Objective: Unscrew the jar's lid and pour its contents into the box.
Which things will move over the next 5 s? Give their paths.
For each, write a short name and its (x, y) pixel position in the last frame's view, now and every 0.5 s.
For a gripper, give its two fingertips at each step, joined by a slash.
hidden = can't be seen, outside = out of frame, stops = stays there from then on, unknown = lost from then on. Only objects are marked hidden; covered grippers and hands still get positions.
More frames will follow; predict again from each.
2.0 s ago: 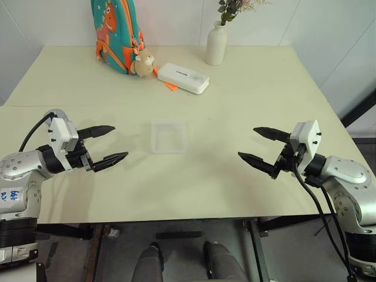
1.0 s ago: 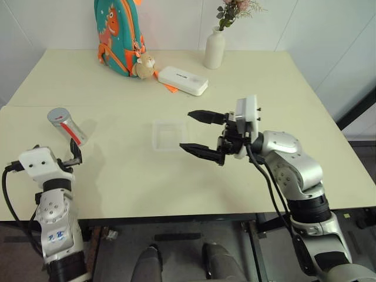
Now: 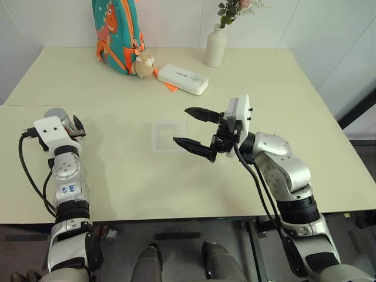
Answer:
silver jar with red stripe: (66, 129) (70, 125) (125, 134) (170, 141) (169, 139) (169, 138) (170, 150) (169, 150) (166, 146) (165, 144) (164, 142)
gray lid with red mark: (56, 117) (62, 112) (120, 118) (169, 125) (167, 122) (167, 120) (170, 133) (167, 133) (163, 129) (162, 126) (160, 125)
left gripper: (46, 122)/(74, 115) (59, 119)/(78, 115) (123, 125)/(136, 131) (176, 130)/(184, 144) (175, 127)/(182, 142) (175, 126)/(183, 140) (179, 139)/(187, 156) (177, 140)/(185, 157) (174, 136)/(182, 154) (173, 134)/(181, 150) (172, 132)/(180, 147)
right gripper: (184, 110)/(173, 138) (186, 111)/(174, 139) (181, 101)/(165, 127) (175, 95)/(157, 119) (169, 106)/(153, 128) (167, 109)/(154, 127) (162, 121)/(162, 146) (161, 120)/(162, 147) (154, 111)/(150, 145) (165, 102)/(159, 135) (190, 92)/(183, 123)

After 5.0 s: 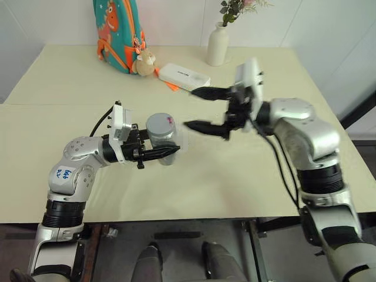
left gripper: (172, 132)/(180, 147) (170, 133)/(179, 149) (173, 135)/(182, 151) (174, 135)/(183, 152) (174, 136)/(182, 153) (175, 136)/(183, 152) (174, 134)/(182, 150) (173, 139)/(182, 156) stops
right gripper: (190, 92)/(183, 123) (167, 100)/(163, 134) (147, 101)/(139, 136) (183, 91)/(176, 122) (160, 96)/(156, 126) (150, 109)/(142, 139) (170, 102)/(164, 133) (167, 106)/(165, 139) (146, 109)/(140, 141) (157, 112)/(152, 142) (158, 112)/(154, 143)

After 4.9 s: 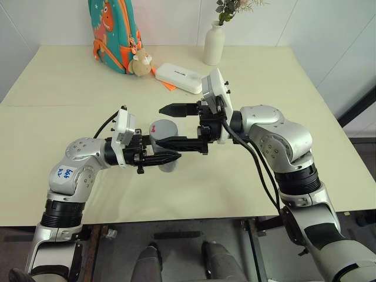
silver jar with red stripe: (165, 149) (165, 149) (163, 147) (160, 145) (152, 132) (134, 107) (127, 101) (138, 87) (162, 83) (151, 82) (111, 77)
gray lid with red mark: (163, 131) (163, 132) (160, 122) (208, 120) (239, 142) (242, 147) (243, 147) stops
left gripper: (173, 138)/(182, 155) (173, 138)/(182, 155) (172, 137)/(181, 154) (168, 136)/(177, 152) (159, 124)/(169, 137) (142, 102)/(151, 112) (132, 95)/(142, 106) (141, 89)/(148, 79) (169, 89)/(176, 78) (158, 88)/(163, 78) (115, 80)/(112, 66)
right gripper: (159, 111)/(155, 142) (153, 115)/(151, 147) (149, 108)/(146, 129) (203, 109)/(194, 124) (242, 129)/(227, 139) (233, 117)/(219, 136) (218, 117)/(205, 140) (216, 119)/(203, 141) (217, 118)/(202, 139) (219, 118)/(203, 138) (220, 121)/(205, 142)

